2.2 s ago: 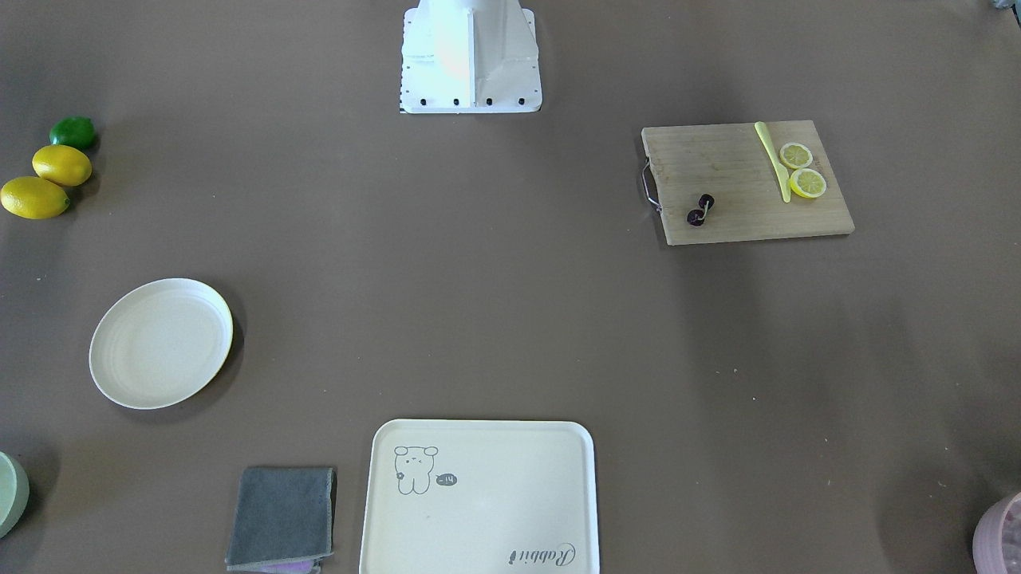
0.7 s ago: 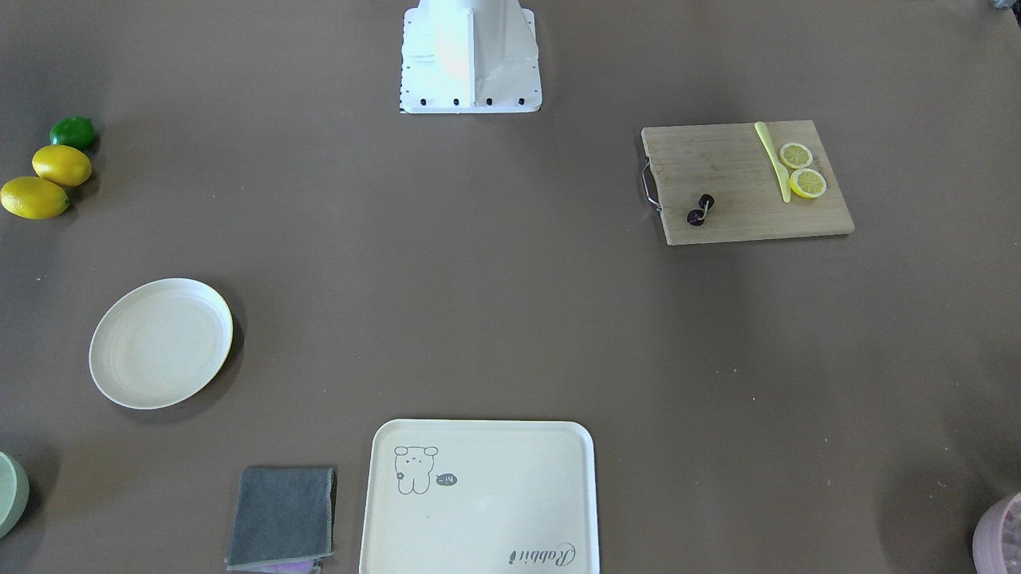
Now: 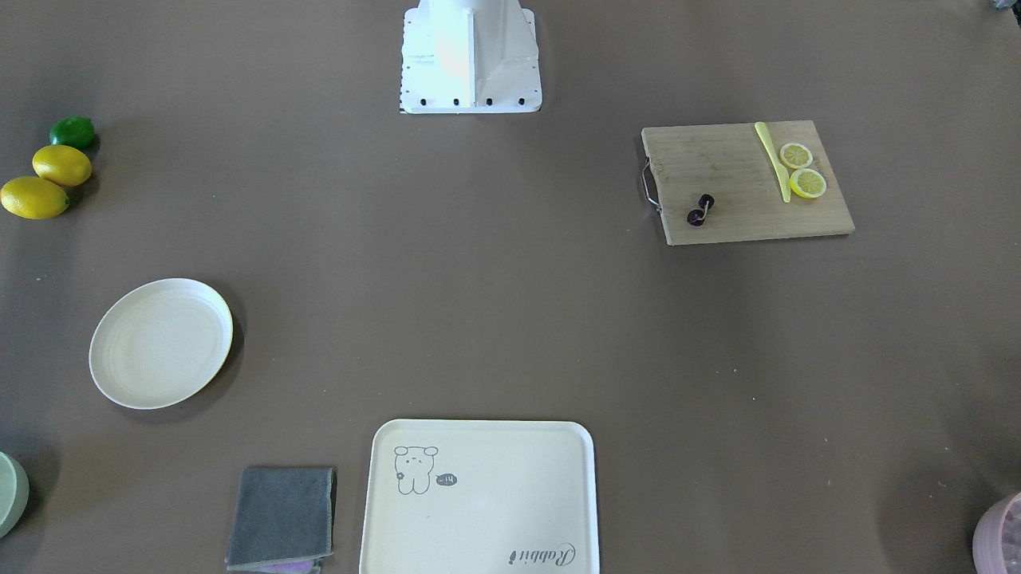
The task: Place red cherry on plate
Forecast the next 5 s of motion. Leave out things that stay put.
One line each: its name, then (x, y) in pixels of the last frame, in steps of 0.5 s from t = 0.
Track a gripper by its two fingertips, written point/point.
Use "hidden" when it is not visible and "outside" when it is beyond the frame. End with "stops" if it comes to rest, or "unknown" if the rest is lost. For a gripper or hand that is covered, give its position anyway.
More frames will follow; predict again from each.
round cream plate: (161, 343) (161, 343) (161, 343) (161, 343) (170, 335) (286, 313) (407, 289) (491, 272) (507, 280) stops
robot's left gripper: outside outside outside outside outside outside outside outside outside outside/(969, 193) (867, 216)/(816, 198)
robot's right gripper: outside outside (92, 326)/(42, 326) (131, 328)/(104, 327) (127, 324)/(122, 323) (180, 307)/(177, 307) (358, 271)/(355, 270) (444, 252)/(442, 251) (462, 262)/(447, 261) (394, 280)/(341, 277) (177, 295)/(105, 297)

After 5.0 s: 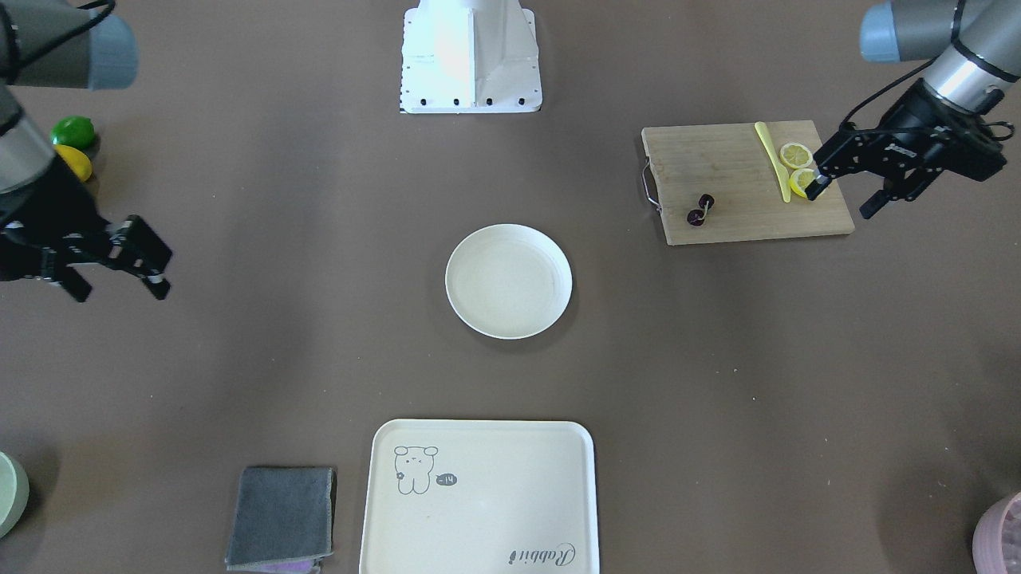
pair of dark red cherries: (700, 210) (700, 210) (699, 210) (696, 209) (690, 208) (665, 210) (589, 240) (532, 266) (535, 278) stops
robot's left gripper: (865, 216)/(814, 198) (756, 211)/(712, 198) (716, 210)/(689, 202) (717, 208)/(695, 202) (705, 204)/(704, 204) (685, 199)/(684, 198) (600, 222)/(599, 221) (540, 258)/(539, 258) (554, 255)/(517, 246) (693, 237)/(628, 233) outside/(934, 217)
robot's right gripper: (173, 295)/(101, 298) outside outside outside outside outside outside outside outside outside outside

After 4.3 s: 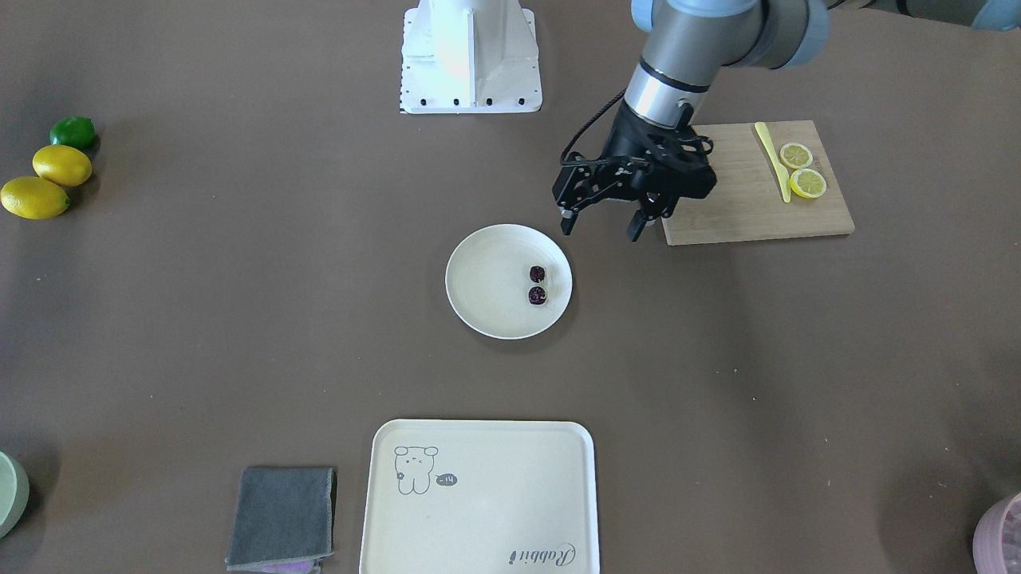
robot's left gripper: (625, 239)/(565, 232) (888, 234)/(807, 230) outside outside outside outside stops

